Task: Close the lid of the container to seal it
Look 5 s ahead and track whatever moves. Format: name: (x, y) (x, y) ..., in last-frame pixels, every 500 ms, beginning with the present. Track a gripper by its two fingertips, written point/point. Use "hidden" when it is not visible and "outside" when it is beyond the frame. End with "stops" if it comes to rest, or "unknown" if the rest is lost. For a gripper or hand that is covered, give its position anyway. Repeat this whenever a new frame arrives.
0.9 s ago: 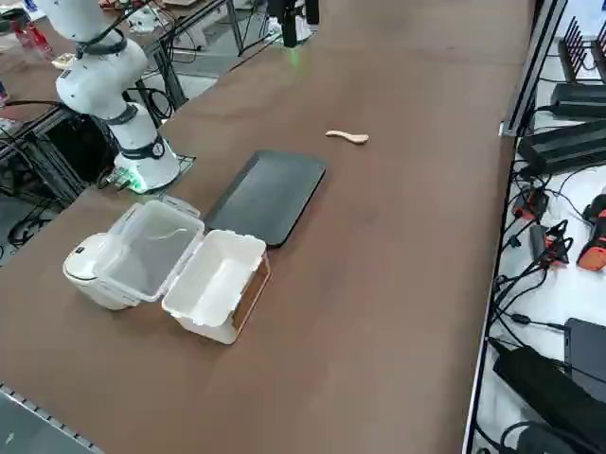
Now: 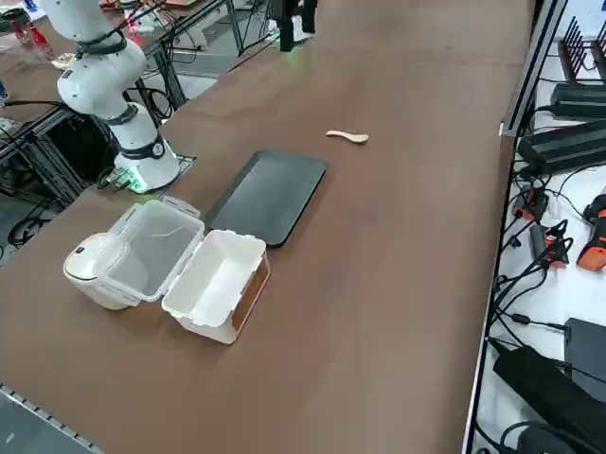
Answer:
translucent hinged container lid: (151, 249) (151, 249) (151, 249) (151, 249) (151, 249) (151, 249) (150, 248) (150, 248) (164, 250) (182, 253) (198, 257)
gripper: (286, 51)/(308, 34) (262, 88)/(286, 80) (229, 149)/(251, 148) (213, 183)/(218, 184) (199, 205)/(199, 205) (178, 216)/(178, 216) (159, 230)/(160, 231) (161, 229)/(161, 230) (165, 222)/(166, 223) (168, 218)/(168, 218) (199, 199)/(199, 199)

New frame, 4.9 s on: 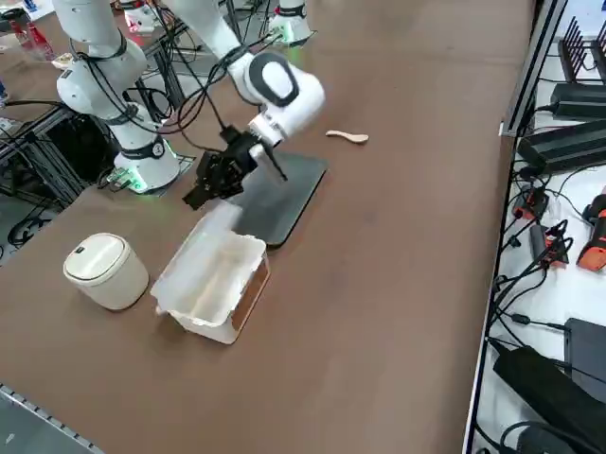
translucent hinged container lid: (196, 255) (203, 261) (210, 266) (212, 268) stops
gripper: (188, 206)/(188, 206) (224, 183)/(224, 183) (237, 194)/(237, 194) (237, 220)/(238, 219) (233, 241)/(233, 240) (230, 256)/(230, 255) (235, 262)/(236, 261) (239, 266)/(239, 266) (239, 266)/(239, 266) (239, 266)/(240, 265) (226, 238)/(226, 237)

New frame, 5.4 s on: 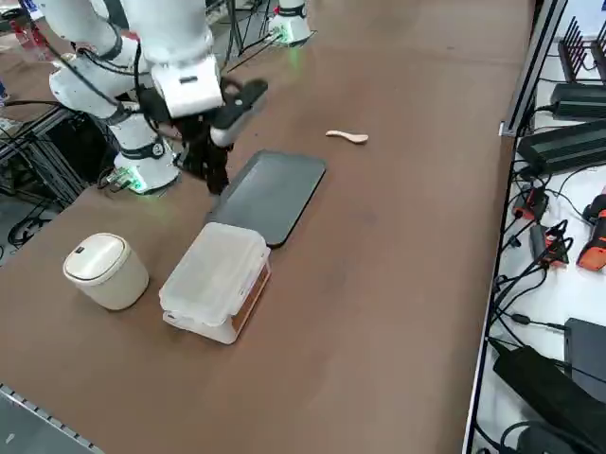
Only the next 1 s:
gripper: (219, 190)/(221, 188) (236, 124)/(259, 103) (268, 71)/(296, 47)

